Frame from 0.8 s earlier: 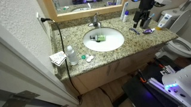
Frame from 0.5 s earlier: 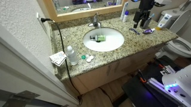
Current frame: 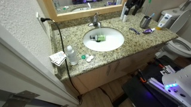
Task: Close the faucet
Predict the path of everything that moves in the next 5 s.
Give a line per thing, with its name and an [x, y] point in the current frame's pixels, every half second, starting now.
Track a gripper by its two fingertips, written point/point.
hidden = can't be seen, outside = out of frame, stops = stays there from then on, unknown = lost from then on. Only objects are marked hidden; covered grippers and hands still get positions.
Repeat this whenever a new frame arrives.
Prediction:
gripper: [133, 15]/[126, 15] [131, 9]/[124, 8] [119, 8]/[110, 8] [116, 11]/[107, 11] [108, 12]/[99, 12] [107, 13]/[98, 13] [103, 14]/[95, 14] [99, 15]/[94, 15] [98, 15]/[96, 15] [99, 19]/[97, 20] [102, 22]/[98, 22]

